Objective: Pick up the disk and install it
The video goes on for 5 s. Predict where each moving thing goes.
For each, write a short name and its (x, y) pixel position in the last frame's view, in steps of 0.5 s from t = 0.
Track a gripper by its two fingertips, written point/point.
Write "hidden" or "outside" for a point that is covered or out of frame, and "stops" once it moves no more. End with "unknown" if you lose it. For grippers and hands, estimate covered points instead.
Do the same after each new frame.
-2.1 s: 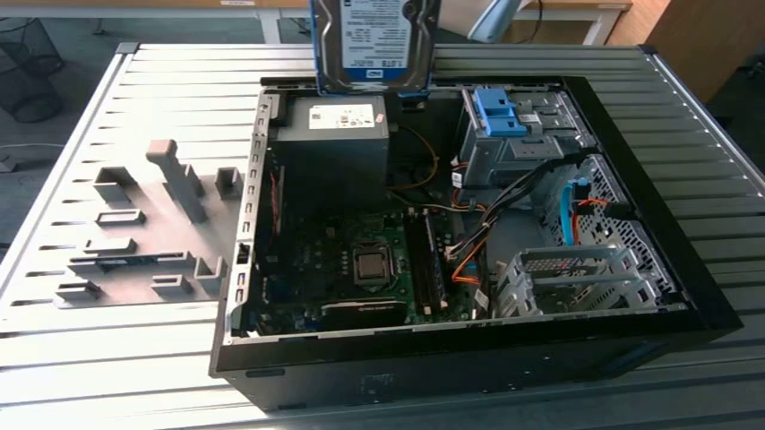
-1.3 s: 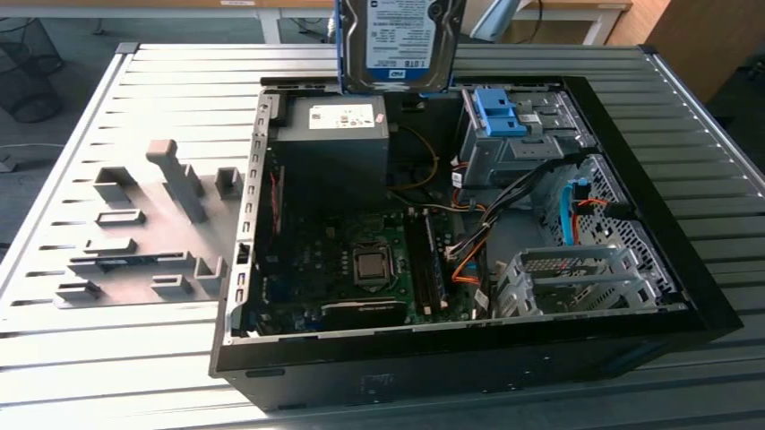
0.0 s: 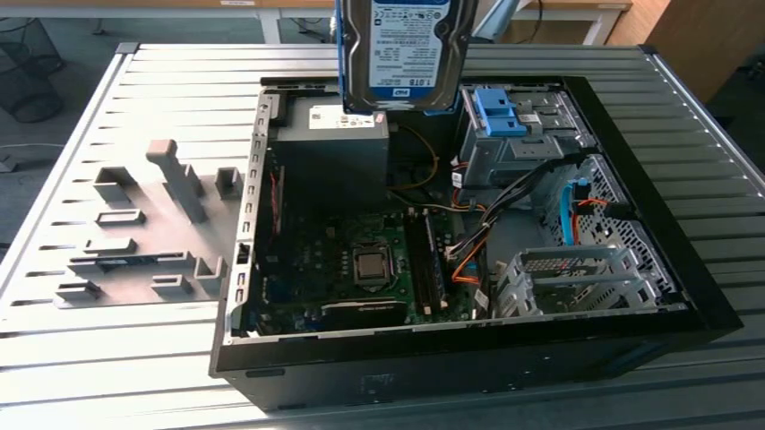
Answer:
hard disk in blue caddy: (406, 32) (407, 34) (408, 35) (408, 36) (409, 37) (410, 40) (410, 43) (411, 46) (411, 47) (411, 48) (414, 55)
gripper: outside outside outside/(375, 1) outside/(375, 1) outside/(375, 3) outside/(376, 9) outside/(377, 14) outside/(377, 15) stops

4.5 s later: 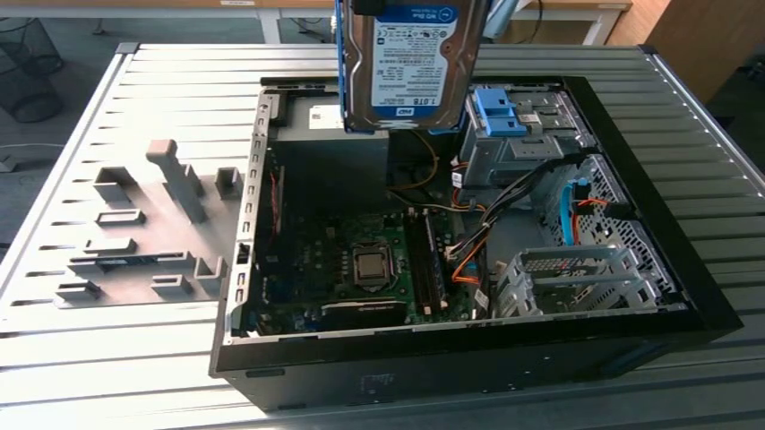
hard disk in blue caddy: (411, 48) (414, 55) (417, 62) (420, 69) (423, 73) (426, 74) (430, 78) (435, 82) (439, 85) (444, 89) (446, 91)
gripper: outside/(378, 16) (376, 2)/(378, 21) (377, 9)/(380, 29) (379, 19)/(382, 40) (381, 21)/(384, 43) (382, 25)/(385, 48) (384, 35)/(387, 59) (386, 43)/(389, 68) (395, 45)/(399, 69) (402, 45)/(407, 70) (403, 45)/(407, 70)

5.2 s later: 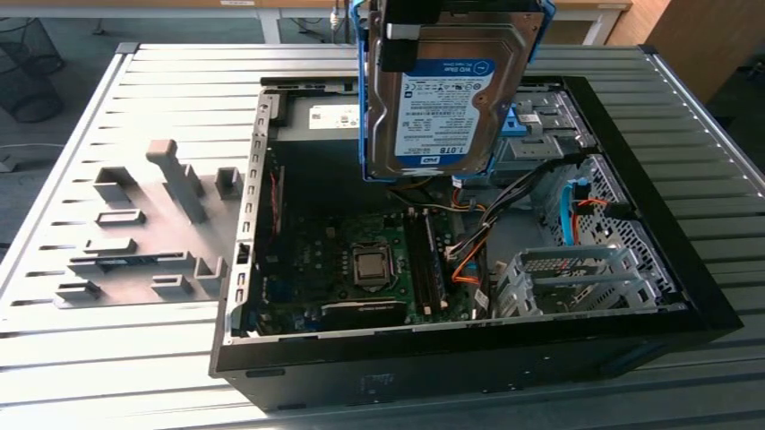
hard disk in blue caddy: (446, 91) (447, 92) (451, 97) (457, 105) (476, 111) (495, 117) (511, 122) (513, 127) (514, 129) (514, 129) (519, 133)
gripper: (403, 45)/(407, 70) (403, 45)/(407, 70) (404, 50)/(408, 75) (407, 59)/(412, 85) (429, 67)/(435, 94) (455, 72)/(462, 99) (468, 76)/(476, 102) (470, 83)/(478, 110) (470, 84)/(479, 112) stops

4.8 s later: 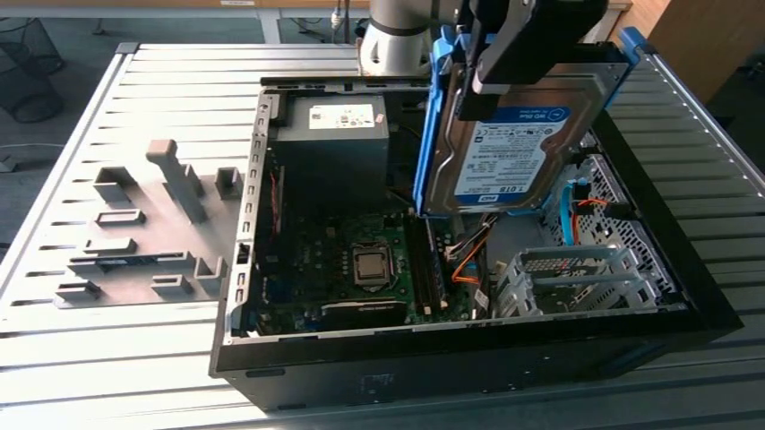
hard disk in blue caddy: (516, 131) (523, 135) (530, 140) (539, 146) (550, 153) (571, 162) (590, 168) (607, 173) (614, 175) stops
gripper: (471, 87)/(480, 114) (473, 92)/(482, 120) (486, 93)/(496, 121) (497, 96)/(508, 125) (502, 109)/(513, 139) (524, 119)/(536, 149) (550, 126)/(563, 155) (573, 131)/(587, 160) (581, 135)/(596, 164) stops

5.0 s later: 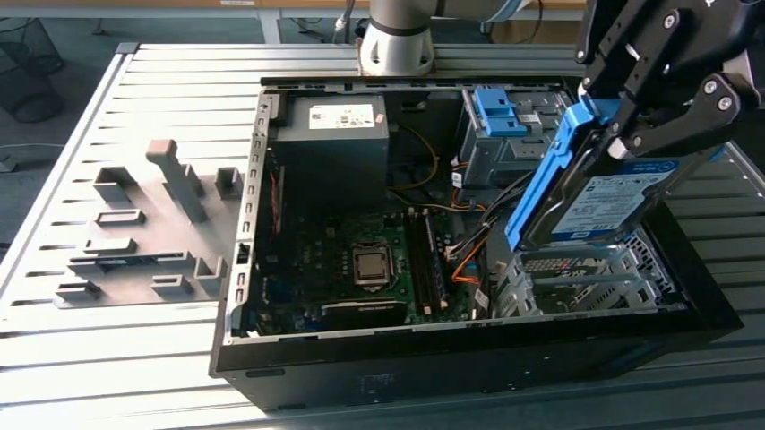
hard disk in blue caddy: (617, 178) (619, 180) (620, 182) (620, 185) (620, 189) (620, 193) (618, 199) (616, 205) (615, 208) stops
gripper: (582, 136)/(597, 165) (586, 138)/(602, 166) (592, 140)/(608, 169) (593, 144)/(609, 172) (597, 149)/(613, 177) (599, 154)/(614, 182) (601, 160)/(617, 188) (601, 165)/(617, 193) (601, 170)/(616, 199) stops

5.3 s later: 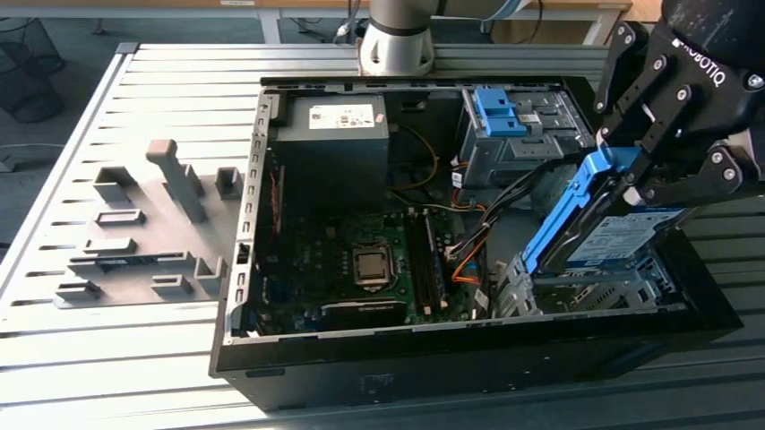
hard disk in blue caddy: (612, 214) (610, 216) (607, 219) (606, 220) (605, 221) (595, 239) (582, 259) (569, 275) stops
gripper: (599, 176)/(614, 204) (598, 178)/(612, 206) (595, 181)/(610, 210) (593, 184)/(607, 212) (593, 184)/(607, 212) (593, 184)/(607, 213) (590, 183)/(607, 219) (585, 191)/(601, 226) (583, 207)/(591, 223) (582, 221)/(582, 222) (578, 227)/(578, 228)

